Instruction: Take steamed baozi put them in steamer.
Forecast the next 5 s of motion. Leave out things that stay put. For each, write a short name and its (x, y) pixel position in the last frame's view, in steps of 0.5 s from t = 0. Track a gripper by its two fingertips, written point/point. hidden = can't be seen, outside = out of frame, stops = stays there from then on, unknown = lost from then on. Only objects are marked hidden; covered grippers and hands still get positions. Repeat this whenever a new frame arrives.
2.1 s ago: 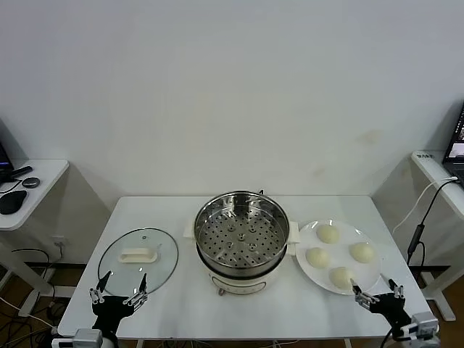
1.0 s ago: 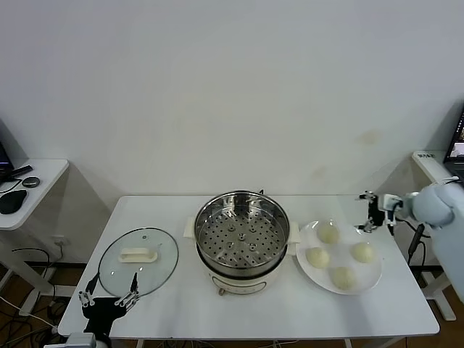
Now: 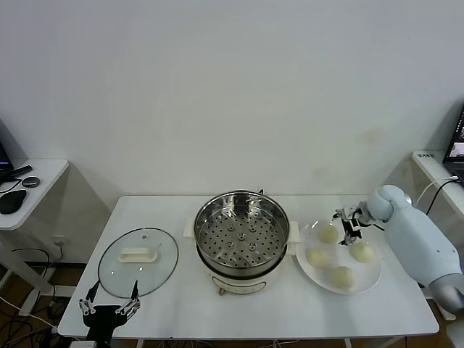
white baozi: (328, 233) (328, 233) (328, 233) (329, 231) (326, 205) (273, 171) (248, 194) (242, 210) (231, 211) stops
robot's left gripper: (99, 280)/(136, 280) (100, 281)/(137, 282) (101, 281)/(138, 282) (104, 281)/(140, 281) (105, 275)/(141, 276) (100, 269)/(137, 269) (98, 271)/(135, 269) stops
robot's right gripper: (331, 221)/(337, 243) (327, 223)/(333, 245) (328, 225)/(332, 244) (330, 223)/(334, 239) (320, 191)/(323, 208) (264, 164)/(273, 182) (241, 193)/(259, 203) (232, 207)/(251, 212) (222, 208)/(240, 214) (224, 208)/(244, 214) (226, 196)/(250, 207)

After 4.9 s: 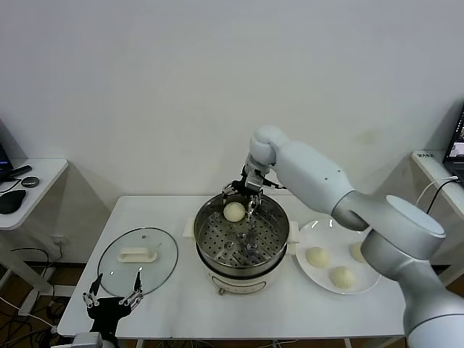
white baozi: (318, 257) (318, 257) (318, 257) (318, 257) (318, 257) (318, 257) (318, 257) (317, 255) (318, 224) (277, 216) (242, 216)
robot's left gripper: (101, 273)/(138, 272) (103, 268)/(139, 267) (105, 270)/(141, 269) (104, 272)/(140, 270) (103, 274)/(139, 272) (104, 274)/(139, 272) (105, 275)/(140, 273) (106, 275)/(141, 272) (107, 266)/(142, 264) (106, 261)/(142, 259) (106, 258)/(142, 255)
robot's right gripper: (225, 202)/(249, 211) (257, 166)/(275, 188) (318, 192)/(325, 218) (323, 231)/(328, 255) (319, 243)/(323, 266) (317, 244)/(321, 268) (316, 246)/(319, 267) (317, 248)/(319, 262) (316, 214)/(319, 229) (277, 192)/(282, 208) (238, 214)/(243, 230)

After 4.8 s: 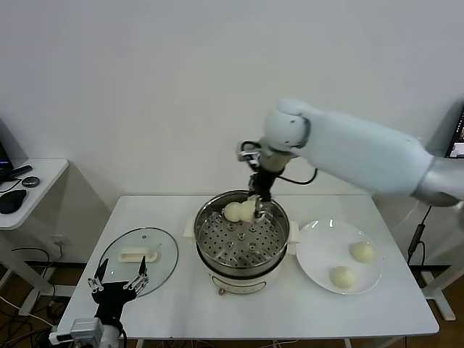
white baozi: (250, 210) (225, 227) (215, 233) (214, 235) stops
white baozi: (342, 277) (342, 277) (342, 277) (342, 277) (342, 277) (342, 277) (342, 277) (342, 277) (343, 276) (342, 272) (304, 244)
robot's left gripper: (107, 259)/(143, 256) (106, 257)/(142, 253) (108, 256)/(144, 253) (111, 256)/(146, 252) (115, 260)/(149, 256) (116, 266)/(150, 262) (117, 270)/(151, 266) (118, 271)/(151, 267) (119, 272)/(152, 268) (120, 270)/(153, 267) (120, 265)/(153, 262)
robot's right gripper: (247, 207)/(252, 223) (222, 223)/(225, 238) (211, 226)/(214, 247) (221, 208)/(225, 233) (295, 185)/(300, 211) (346, 233)/(355, 259) (347, 254)/(356, 280) (338, 260)/(347, 285) (338, 266)/(347, 289) (341, 265)/(347, 281) (316, 205)/(321, 221)

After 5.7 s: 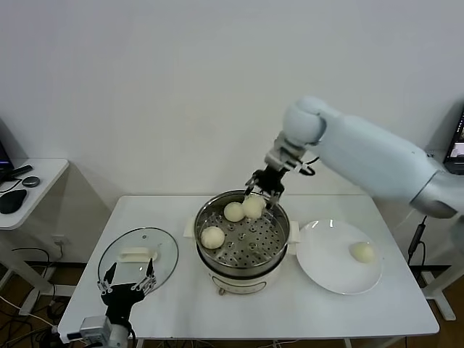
white baozi: (254, 207) (244, 228) (240, 241) (236, 251) stops
white baozi: (362, 252) (362, 252) (362, 252) (362, 252) (362, 252) (362, 252) (362, 252) (362, 252) (362, 252) (363, 252) (359, 242)
robot's left gripper: (115, 262)/(150, 258) (113, 260)/(148, 256) (113, 260)/(148, 255) (118, 260)/(152, 256) (120, 261)/(154, 257) (122, 264)/(155, 261) (122, 270)/(155, 266) stops
robot's right gripper: (244, 205)/(260, 216) (233, 237)/(253, 240) (230, 254)/(250, 254) (221, 245)/(251, 247) (261, 193)/(282, 214) (330, 203)/(336, 228) (355, 228)/(359, 252) (359, 235)/(365, 259) (359, 241)/(366, 264) (358, 242)/(365, 263) (361, 240)/(364, 255)

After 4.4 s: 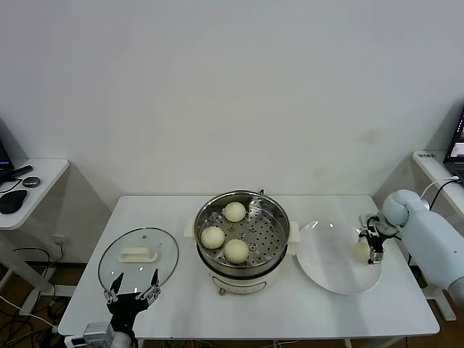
white baozi: (362, 252) (363, 249) (344, 217) (287, 202) (269, 220) (266, 224) stops
robot's left gripper: (122, 273)/(155, 269) (124, 271)/(157, 268) (124, 264)/(157, 261) (125, 257)/(159, 253) (123, 255)/(157, 251) (123, 255)/(157, 251) (124, 256)/(157, 252) (119, 252)/(153, 247) (106, 242)/(142, 236) (104, 222)/(138, 230) (130, 238)/(137, 254)
robot's right gripper: (359, 241)/(365, 264) (361, 243)/(365, 257) (338, 210)/(341, 225) (284, 197)/(288, 213) (267, 214)/(271, 229) (261, 218)/(265, 233) (262, 216)/(268, 238) (255, 172)/(253, 197) (310, 126)/(288, 141) (356, 192)/(332, 191) (368, 221)/(342, 218)

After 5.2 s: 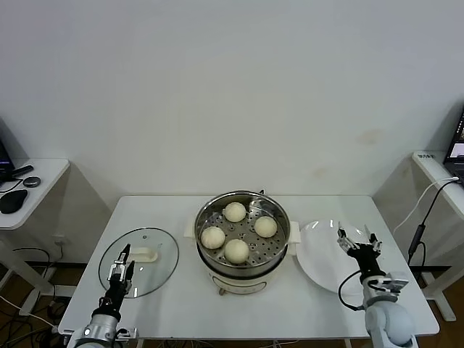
glass lid with cream handle: (138, 262) (138, 262) (138, 262) (138, 262) (138, 262) (138, 262) (138, 262) (134, 261) (136, 250) (143, 233) (192, 215)
robot's left gripper: (130, 245)/(135, 261) (127, 247)/(132, 263) (127, 241)/(132, 257) (126, 238)/(131, 254) (128, 231)/(132, 248) (125, 229)/(130, 245) (130, 233)/(133, 242) (129, 238)/(130, 240) (106, 232)/(108, 234) (112, 210)/(115, 212) (166, 189)/(168, 192)
robot's right gripper: (370, 226)/(344, 221) (376, 233)/(350, 228) (379, 236)/(353, 230) (381, 238)/(355, 232) (382, 240)/(356, 234) (382, 242)/(356, 236) (382, 243)/(356, 236) (380, 243)/(354, 237) (379, 241)/(353, 235) (378, 245)/(352, 239) (379, 249)/(353, 242)

